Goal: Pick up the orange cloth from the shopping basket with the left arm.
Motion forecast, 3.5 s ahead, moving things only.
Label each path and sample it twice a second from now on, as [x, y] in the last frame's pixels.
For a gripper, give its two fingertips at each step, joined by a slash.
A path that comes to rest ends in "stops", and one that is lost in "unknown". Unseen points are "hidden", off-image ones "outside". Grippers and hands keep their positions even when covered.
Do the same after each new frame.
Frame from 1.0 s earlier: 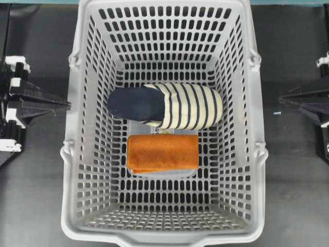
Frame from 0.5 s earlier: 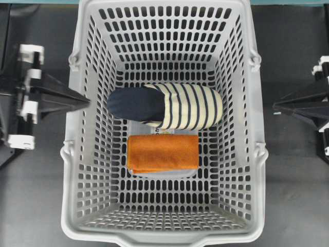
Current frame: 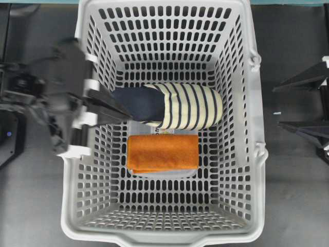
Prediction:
orange cloth: [162, 153] [162, 153] [162, 153] [162, 153] [162, 153] [162, 155] [162, 149] [162, 137]
robot's left gripper: [133, 111]/[132, 116] [154, 110]/[150, 154] [168, 121]/[167, 161] [169, 129]/[168, 168] [170, 137]/[168, 174] [166, 146]/[165, 165] [176, 146]/[175, 152] [168, 127]/[168, 136]
robot's right gripper: [290, 126]/[285, 80] [297, 125]/[291, 79] [297, 126]/[294, 79] [306, 122]/[300, 76] stops

